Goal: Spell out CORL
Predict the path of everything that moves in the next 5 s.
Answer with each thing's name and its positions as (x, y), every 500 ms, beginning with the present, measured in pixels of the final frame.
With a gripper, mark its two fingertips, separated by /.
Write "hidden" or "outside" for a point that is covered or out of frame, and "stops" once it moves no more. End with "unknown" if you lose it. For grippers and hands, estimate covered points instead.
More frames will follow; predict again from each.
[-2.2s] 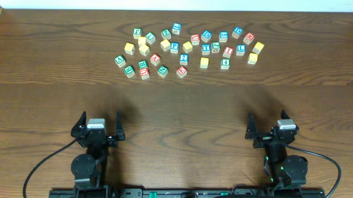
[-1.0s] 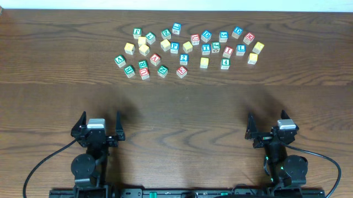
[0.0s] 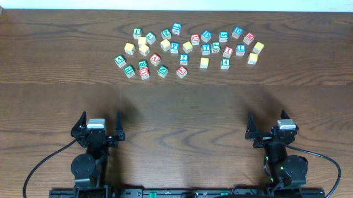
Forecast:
robot's left gripper: (86, 113)/(116, 112) (86, 113)/(116, 112) (86, 113)/(116, 112) (86, 113)/(116, 112) (85, 113)/(115, 112) (85, 114)/(115, 113) (77, 85)/(110, 85) (81, 46)/(113, 49) (85, 32)/(115, 34) (97, 29)/(124, 29) (121, 25)/(143, 27)
robot's right gripper: (250, 113)/(279, 111) (250, 113)/(279, 111) (250, 113)/(279, 111) (250, 113)/(280, 111) (254, 111)/(284, 110) (255, 108)/(286, 106) (257, 81)/(291, 78) (249, 53)/(281, 48) (242, 37)/(270, 35) (241, 40)/(268, 37) (241, 40)/(268, 37)

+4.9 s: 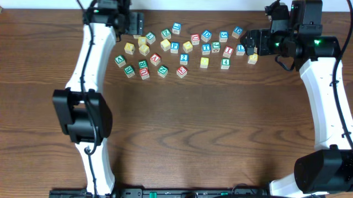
robot's left gripper: (117, 22)/(139, 25) (134, 33)/(149, 34) (137, 38)/(150, 39) (134, 36)/(147, 37) (134, 36)/(146, 37) (135, 40)/(148, 41) (137, 37)/(149, 37) stops

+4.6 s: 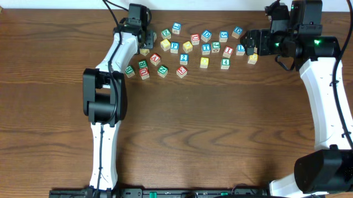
yellow letter block: hidden hidden hidden hidden (154, 82) (164, 101) (170, 102) hidden hidden hidden hidden
robot's left gripper: (137, 39)/(147, 40) (139, 38)/(146, 38) (137, 35)/(143, 36) (136, 39)/(144, 39) (149, 78)/(157, 79) (164, 99)/(171, 100) (171, 96)/(177, 96) (173, 95)/(179, 95) (174, 95)/(180, 94) (171, 95)/(177, 95) (169, 97)/(178, 97)

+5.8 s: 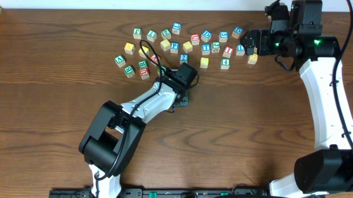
robot's left gripper: (170, 98)/(177, 98) (170, 98)/(178, 98) (170, 98)/(178, 98) (166, 98)/(182, 98) (163, 85)/(181, 85) (113, 76)/(135, 74) (106, 85)/(134, 81) (113, 87)/(140, 83) (97, 79)/(126, 74) (85, 80)/(113, 73) (85, 80)/(113, 73)
robot's right gripper: (241, 40)/(268, 37) (241, 40)/(268, 37) (241, 40)/(268, 37) (241, 40)/(268, 37) (241, 40)/(268, 37) (241, 40)/(268, 37) (241, 40)/(267, 38) (240, 41)/(267, 39) (221, 41)/(247, 38) (189, 27)/(211, 22) (180, 41)/(196, 36)

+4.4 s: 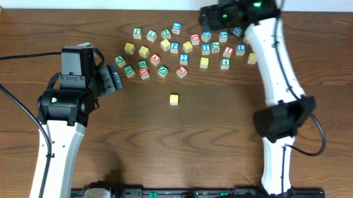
robot's right gripper: (198, 22)/(221, 17) (179, 42)/(196, 37) (179, 41)/(196, 37) (183, 38)/(199, 41) (184, 37)/(198, 44) (182, 40)/(194, 48) (180, 41)/(192, 49) (183, 43)/(191, 48) (186, 51)/(193, 53) (184, 56)/(196, 56) (181, 41)/(195, 41)

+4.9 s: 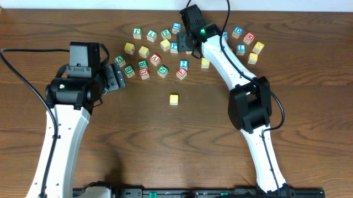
yellow letter block: (190, 49) hidden hidden hidden (208, 79) (199, 87) (188, 97) (186, 100) stops
robot's right gripper: (181, 43)/(195, 42) (182, 45)/(194, 45) (185, 46)/(191, 45) (192, 35)/(197, 35) (205, 69)/(210, 68) (192, 94)/(196, 94) (183, 96)/(188, 95) (181, 95)/(189, 94) stops

